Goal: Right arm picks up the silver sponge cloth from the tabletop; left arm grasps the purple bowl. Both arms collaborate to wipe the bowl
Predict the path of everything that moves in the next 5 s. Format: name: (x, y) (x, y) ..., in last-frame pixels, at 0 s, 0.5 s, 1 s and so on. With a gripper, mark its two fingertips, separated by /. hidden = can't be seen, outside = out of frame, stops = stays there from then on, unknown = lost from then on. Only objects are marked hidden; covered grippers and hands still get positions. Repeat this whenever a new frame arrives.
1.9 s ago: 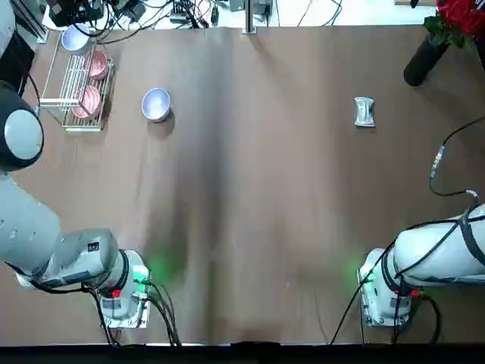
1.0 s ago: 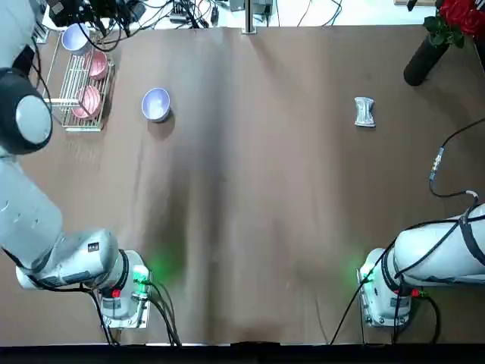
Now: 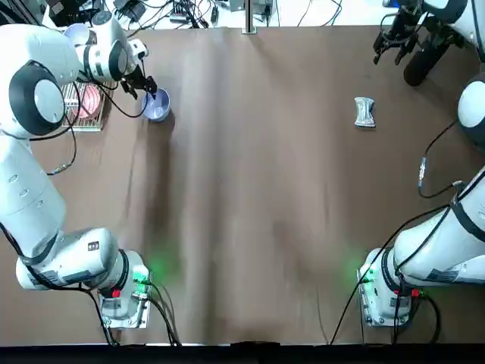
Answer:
purple bowl: (156, 105) (156, 105) (156, 105) (162, 102) (179, 92) (203, 91) (243, 107) (263, 113) (269, 114) stops
silver sponge cloth: (365, 112) (365, 112) (365, 112) (365, 112) (365, 112) (365, 112) (365, 113) (361, 103) (328, 96) (289, 100) (273, 113)
left gripper: (136, 99)/(155, 97) (139, 101)/(152, 99) (142, 103)/(149, 101) (150, 102)/(153, 100) (166, 94)/(170, 91) (190, 94)/(194, 91) (229, 110)/(233, 107) (249, 116)/(253, 113) (255, 118)/(259, 115) stops
right gripper: (375, 64)/(396, 64) (369, 79)/(389, 80) (364, 94)/(382, 96) (360, 105)/(376, 108) (361, 109)/(373, 112) (362, 112)/(370, 114) (364, 113)/(369, 114) (360, 102)/(364, 103) (327, 94)/(330, 95) (287, 98)/(291, 99) (273, 112)/(277, 112)

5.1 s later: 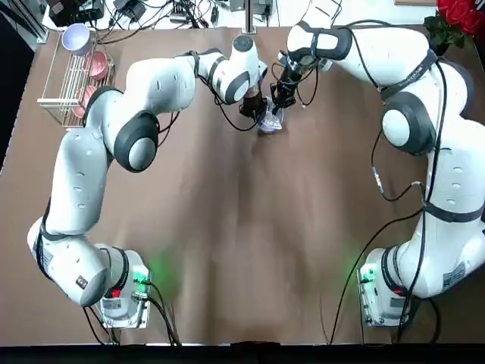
purple bowl: (270, 115) (270, 116) (270, 116) (270, 115) (270, 115) (270, 115) (270, 115) (270, 114) (261, 106) (228, 88) (188, 88)
silver sponge cloth: (272, 115) (271, 118) (271, 117) (272, 115) (272, 113) (271, 118) (271, 118) (277, 114) (304, 98) (350, 98) (371, 114)
left gripper: (256, 120)/(261, 117) (256, 121)/(261, 117) (256, 120)/(261, 117) (256, 120)/(261, 117) (256, 119)/(261, 116) (256, 120)/(261, 117) (256, 120)/(261, 117) (256, 119)/(261, 116) (247, 110)/(251, 107) (213, 90)/(218, 87) (174, 87)/(178, 84)
right gripper: (272, 114)/(276, 115) (270, 121)/(274, 122) (271, 118)/(274, 118) (271, 114)/(275, 115) (272, 110)/(276, 111) (270, 119)/(273, 120) (272, 120)/(276, 121) (278, 114)/(281, 115) (303, 98)/(307, 98) (349, 97)/(352, 98) (370, 113)/(374, 114)

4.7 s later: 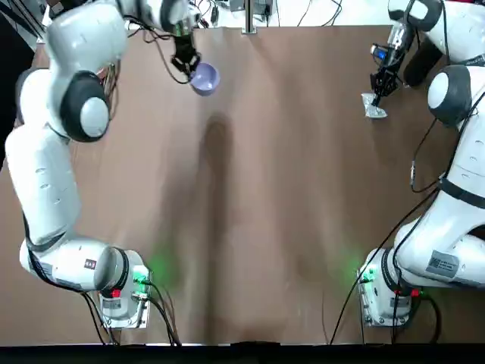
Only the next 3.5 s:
purple bowl: (205, 79) (174, 95) (164, 98) (157, 100) stops
silver sponge cloth: (374, 105) (369, 122) stops
left gripper: (189, 79)/(194, 76) (161, 94)/(165, 91) (151, 96)/(155, 93) (143, 96)/(149, 95) (136, 74)/(152, 77) (126, 41)/(148, 45) (118, 24)/(142, 26) (113, 15)/(137, 16)
right gripper: (372, 105)/(376, 105) (369, 120)/(372, 122) (374, 99)/(387, 103) (390, 58)/(410, 62) (418, 12)/(440, 15) (426, 4)/(449, 7) stops

